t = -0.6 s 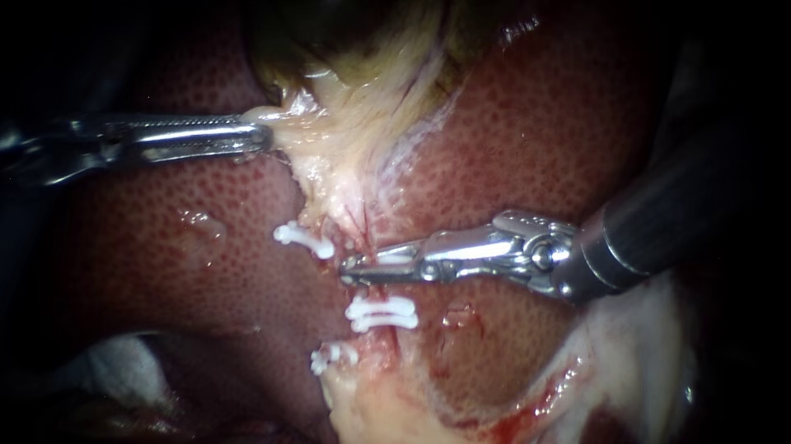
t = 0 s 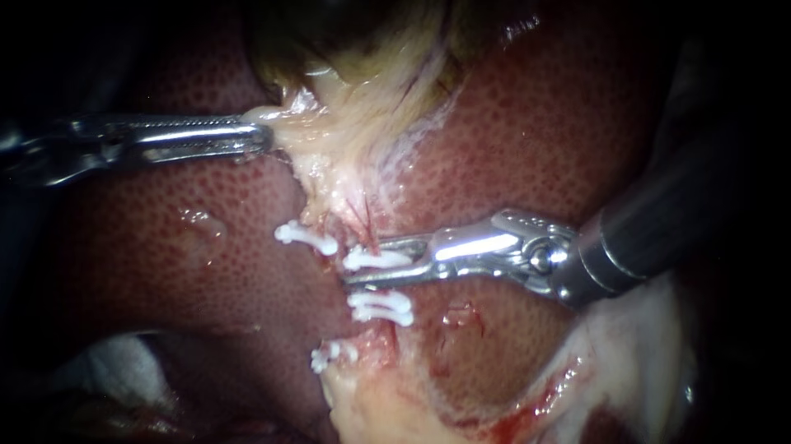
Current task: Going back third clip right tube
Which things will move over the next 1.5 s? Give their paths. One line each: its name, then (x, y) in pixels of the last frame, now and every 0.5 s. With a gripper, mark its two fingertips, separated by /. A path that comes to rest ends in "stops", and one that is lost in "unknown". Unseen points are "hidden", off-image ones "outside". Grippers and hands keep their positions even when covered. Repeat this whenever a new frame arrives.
left gripper: (269, 132)/(267, 147) (271, 132)/(268, 147) (282, 141)/(280, 156) (294, 150)/(292, 165)
right gripper: (363, 245)/(342, 282) (376, 231)/(366, 273) (417, 225)/(412, 275) (459, 219)/(459, 278)

